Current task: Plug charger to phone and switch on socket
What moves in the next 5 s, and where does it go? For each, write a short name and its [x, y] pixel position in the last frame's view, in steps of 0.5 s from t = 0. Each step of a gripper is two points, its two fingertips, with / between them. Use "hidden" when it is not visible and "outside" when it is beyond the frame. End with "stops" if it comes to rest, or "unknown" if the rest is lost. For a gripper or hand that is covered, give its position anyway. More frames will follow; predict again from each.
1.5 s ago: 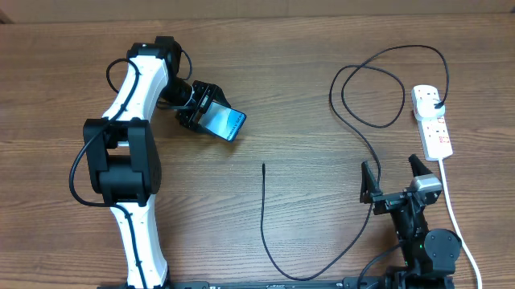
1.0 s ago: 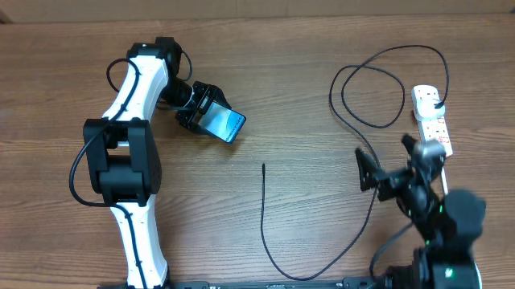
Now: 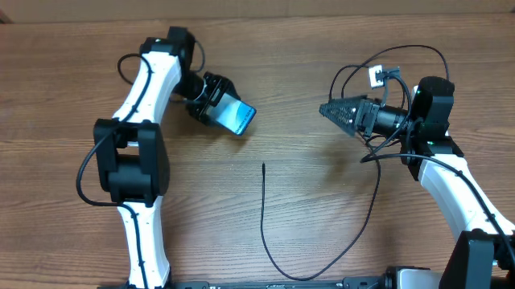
blue-screen smartphone: [229, 112] [238, 113] [247, 114] [256, 117] [260, 119] [271, 122] [277, 123] [282, 125] [287, 126] stops
robot's left gripper: [225, 121]/[239, 98] [236, 112]/[251, 88] [237, 123]/[251, 99] [251, 128]/[266, 105] [256, 129]/[272, 106] [267, 131]/[284, 109] [275, 134]/[292, 111] [282, 135]/[299, 112] [287, 136]/[304, 112] stops
robot's right gripper: [322, 107]/[329, 104] [310, 101]/[322, 117] [287, 106]/[303, 119] [277, 112]/[297, 126] [275, 114]/[296, 127] [279, 116]/[302, 131] [282, 117]/[304, 132] [286, 120]/[301, 130] [290, 122]/[299, 128] [292, 122]/[298, 126] [295, 124]/[298, 126]

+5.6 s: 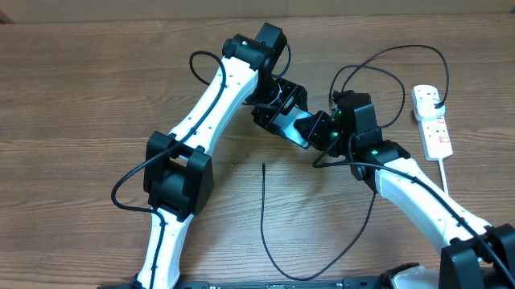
blue-screen smartphone: [290, 124] [292, 125] [296, 121] [290, 107] [282, 90] [286, 89] [287, 87] [287, 84] [287, 81] stops
robot's left gripper: [288, 134]/[305, 111] [284, 136]/[308, 105] [250, 106]/[275, 72] [225, 82]/[258, 49] [218, 81]/[251, 48] [241, 85]/[269, 53] [250, 84]/[274, 48] [261, 84]/[284, 48] [262, 83]/[284, 46] stops
robot's right gripper: [297, 125]/[298, 125] [296, 126]/[297, 126] [301, 126]/[301, 126] [294, 104]/[294, 104] [288, 93]/[288, 93] [289, 93]/[289, 93] [298, 89]/[298, 89] [296, 82]/[296, 82] [292, 82]/[292, 82] stops

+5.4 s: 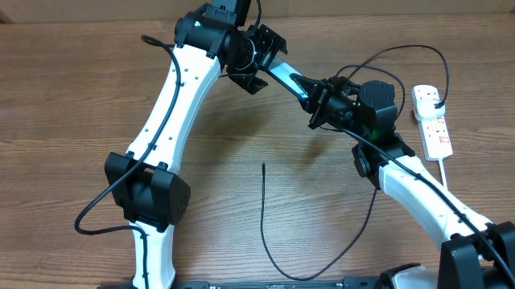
blue-screen smartphone: [287, 78] [288, 78] [288, 76] [293, 68] [295, 65] [297, 63] stops
robot's left gripper: [266, 81]/[284, 51] [271, 73]/[279, 59] [270, 73]/[280, 56] [278, 61]/[287, 43] [282, 54]/[292, 37] [286, 48]/[295, 32] [287, 47]/[297, 32] [289, 44]/[296, 33] [290, 43]/[296, 34] [292, 41]/[294, 37] [293, 40]/[293, 39]
robot's right gripper: [291, 79]/[291, 80] [292, 79]/[292, 79] [292, 76]/[292, 76] [296, 67]/[296, 67] [298, 64]/[298, 64] [300, 60]/[300, 60] [301, 59]/[301, 59] [301, 58]/[301, 58] [301, 59]/[301, 59] [299, 61]/[299, 61] [301, 58]/[297, 64]

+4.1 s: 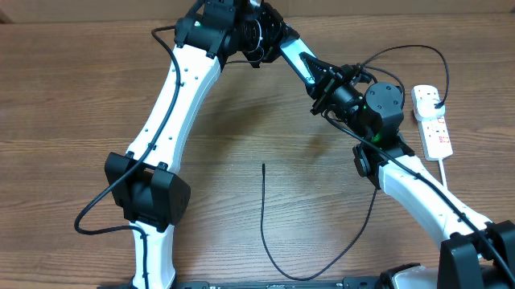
blue-screen smartphone: [298, 59] [298, 60] [298, 60] [296, 61] [250, 62] [222, 73] [204, 83] [189, 81] [185, 78] [189, 72] [192, 68]
robot's left gripper: [290, 43]/[296, 34] [292, 41]/[294, 37] [293, 40]/[293, 39] [290, 40]/[290, 39] [234, 42]/[235, 40] [227, 55]/[228, 55] [221, 65]/[221, 65] [190, 60]/[190, 59] [194, 59]/[194, 59] [196, 51]/[196, 50] [199, 46]/[199, 45]
robot's right gripper: [300, 59]/[300, 59] [299, 60]/[299, 61] [301, 56]/[296, 66] [307, 45]/[288, 81] [301, 61]/[287, 100] [285, 90]/[293, 120] [270, 124]/[294, 140] [263, 133]/[297, 140] [252, 162]/[288, 161] [250, 179]/[285, 175] [253, 181]/[282, 176]

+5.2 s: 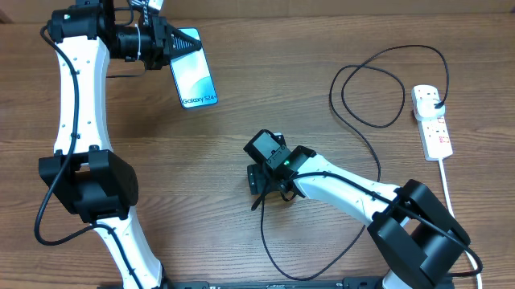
blue-screen smartphone: [192, 68] [192, 68] [192, 69] [193, 70] [196, 63] [185, 52] [181, 36] [188, 20] [197, 15] [199, 16] [203, 15]
black charger cable: [373, 153] [373, 153] [373, 153] [372, 152] [364, 144] [359, 136] [356, 131] [353, 128] [350, 125] stops
robot's left gripper: [199, 45]/[199, 45] [199, 45]/[199, 45] [199, 45]/[199, 45] [201, 48]/[201, 47] [204, 36]/[204, 36] [188, 24]/[188, 23] [185, 12]/[185, 12] outside outside outside outside
robot's right gripper: [256, 181]/[284, 177] [255, 179]/[279, 175] [270, 176]/[270, 176] [269, 175]/[269, 175] [239, 148]/[239, 148] [231, 114]/[231, 114] [229, 115]/[229, 115] [225, 95]/[225, 95] [223, 78]/[223, 78] stops

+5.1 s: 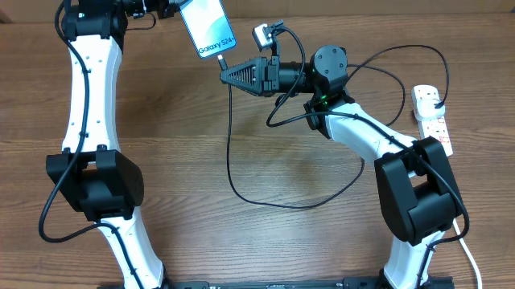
robot's right gripper: [223, 74]/[223, 74] [223, 72]/[223, 72] [223, 71]/[223, 71] [223, 65]/[223, 65] stops

